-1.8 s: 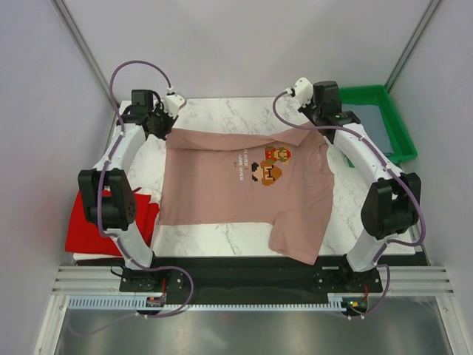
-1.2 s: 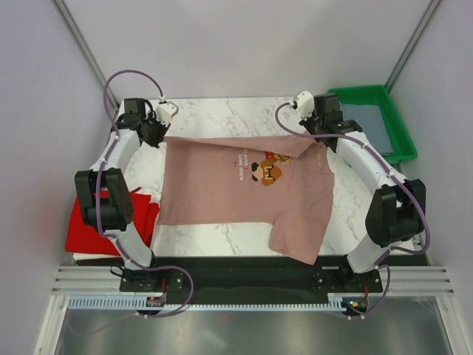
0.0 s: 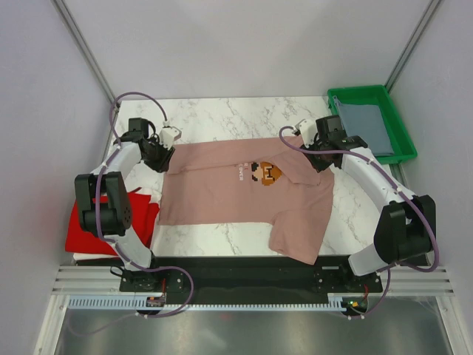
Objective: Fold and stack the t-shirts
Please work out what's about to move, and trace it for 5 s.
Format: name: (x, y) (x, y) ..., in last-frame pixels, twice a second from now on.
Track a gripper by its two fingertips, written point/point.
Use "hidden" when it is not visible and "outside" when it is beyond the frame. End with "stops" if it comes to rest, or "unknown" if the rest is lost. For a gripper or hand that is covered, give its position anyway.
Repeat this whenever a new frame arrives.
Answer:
pink printed t-shirt: (253, 189) (253, 189) (253, 189) (253, 189) (253, 189) (252, 186) (254, 174) (264, 133) (264, 159) (264, 186) (261, 180)
robot's left gripper: (162, 165)/(168, 169) (164, 142)/(170, 145) (168, 141)/(177, 144) (165, 145)/(174, 147) (164, 148)/(173, 150) (170, 146)/(170, 146) (170, 133)/(170, 133) (156, 107)/(156, 107) (132, 132)/(132, 132) (147, 130)/(147, 130) (175, 158)/(175, 158)
robot's right gripper: (313, 166)/(318, 162) (317, 135)/(322, 132) (319, 130)/(325, 128) (318, 135)/(325, 133) (317, 136)/(325, 133) (319, 134)/(319, 134) (327, 127)/(327, 127) (367, 94)/(367, 94) (403, 127)/(403, 127) (390, 109)/(390, 109) (341, 142)/(341, 142)

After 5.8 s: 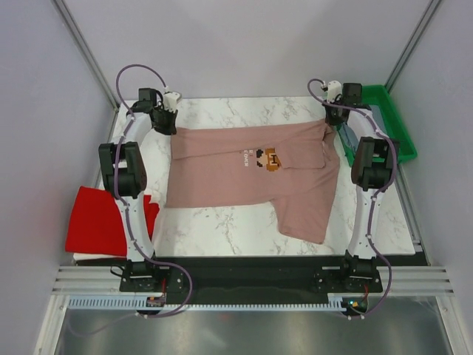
robot's left gripper: (175, 132)/(175, 132) (175, 128)/(178, 129) (163, 109)/(172, 112) (163, 157)/(172, 161) (163, 164)/(172, 169) (163, 166)/(172, 170) (162, 186)/(169, 191) (165, 198)/(173, 203) (168, 195)/(174, 198) (168, 197)/(174, 200) (172, 201)/(172, 201)
robot's right gripper: (327, 121)/(327, 121) (321, 115)/(325, 114) (332, 103)/(342, 97) (324, 219)/(325, 208) (326, 239)/(321, 229) (321, 234)/(319, 229) (319, 225)/(319, 225) (319, 224)/(319, 224) stops

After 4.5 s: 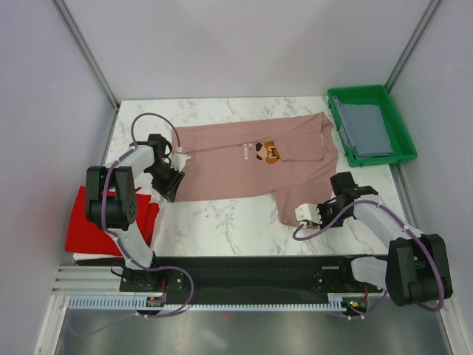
pink printed t-shirt: (259, 165) (259, 164) (257, 158) (256, 152) (256, 147) stops
robot's left gripper: (169, 198)/(174, 201) (172, 201)/(172, 201) (171, 186)/(171, 186) (174, 167)/(174, 167) (172, 153)/(172, 153) (173, 150)/(173, 150) (166, 146)/(170, 148) (175, 147)/(179, 149) (182, 162)/(185, 163) stops
robot's right gripper: (320, 224)/(320, 224) (320, 220)/(320, 220) (319, 179)/(319, 179) (319, 144)/(319, 144) (322, 119)/(322, 119) (316, 108)/(316, 108) (316, 106)/(320, 101) (303, 107)/(308, 101) (284, 123)/(289, 117) stops

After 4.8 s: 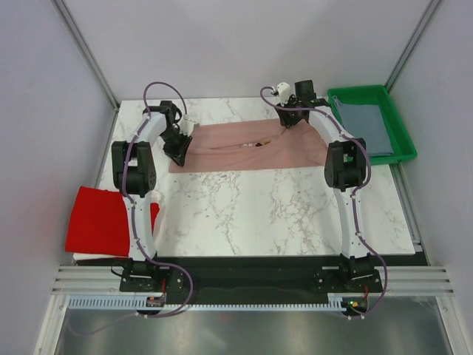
pink printed t-shirt: (256, 146) (256, 146) (256, 146) (256, 146) (256, 146) (256, 146) (256, 146) (256, 146) (256, 146) (249, 160) (245, 172)
robot's left gripper: (181, 164)/(184, 166) (180, 164)/(183, 166) (180, 164)/(182, 166) (180, 164)/(182, 166) (179, 164)/(182, 166) (173, 155)/(178, 160) (173, 157)/(176, 163) (177, 166)/(180, 173) (178, 169)/(178, 169) (179, 199)/(179, 199) (189, 223)/(189, 223)
robot's right gripper: (281, 124)/(286, 120) (282, 126)/(286, 122) (283, 127)/(283, 127) (277, 126)/(277, 126) (273, 119)/(274, 118) (272, 105)/(279, 100) (275, 111)/(282, 105) (277, 111)/(284, 104) (284, 117)/(292, 110) (293, 139)/(299, 133) (306, 153)/(311, 149)

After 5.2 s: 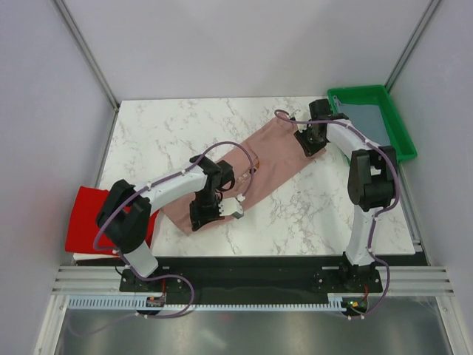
pink printed t-shirt: (245, 175) (242, 177) (247, 182) (248, 182) (249, 181) (253, 180) (256, 180) stops
robot's left gripper: (195, 230)/(195, 230) (210, 244)/(210, 244) (263, 238)/(263, 241) (235, 239)/(235, 241) (238, 241)/(239, 242) (264, 239)/(264, 241) (270, 228)/(270, 231) (227, 181)/(236, 186) (218, 220)/(228, 219) (222, 241)/(230, 239) (230, 245)/(235, 243)
robot's right gripper: (307, 155)/(312, 152) (302, 147)/(307, 143) (294, 136)/(299, 132) (293, 138)/(299, 134) (293, 138)/(299, 135) (279, 129)/(286, 123) (276, 120)/(284, 114) (292, 124)/(303, 121) (288, 222)/(297, 224) (287, 238)/(296, 242) (283, 241)/(291, 245)

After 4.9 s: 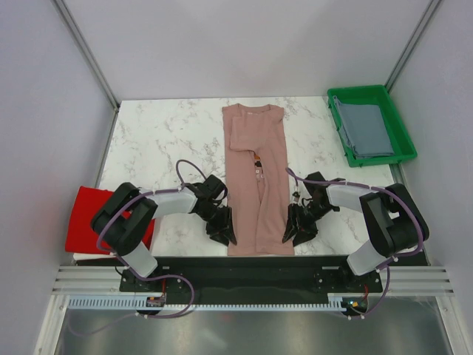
pink printed t-shirt: (257, 180) (257, 179) (255, 158) (255, 152) (255, 150) (255, 150) (255, 150) (255, 150) (255, 150) (258, 153) (263, 160)
robot's left gripper: (230, 245)/(236, 243) (230, 243)/(230, 243) (226, 193)/(226, 193) (228, 166)/(228, 166) (224, 159)/(230, 159) (211, 185)/(225, 183) (215, 198)/(229, 194) (222, 195)/(231, 191) (227, 194)/(227, 194) (226, 184)/(226, 184) (226, 178)/(226, 178)
robot's right gripper: (283, 241)/(292, 245) (285, 241)/(285, 241) (284, 197)/(284, 197) (282, 166)/(282, 166) (279, 154)/(283, 156) (291, 179)/(297, 184) (288, 182)/(293, 187) (286, 186)/(292, 192) (281, 190)/(282, 191) (281, 191)/(281, 191) (286, 200)/(286, 200)

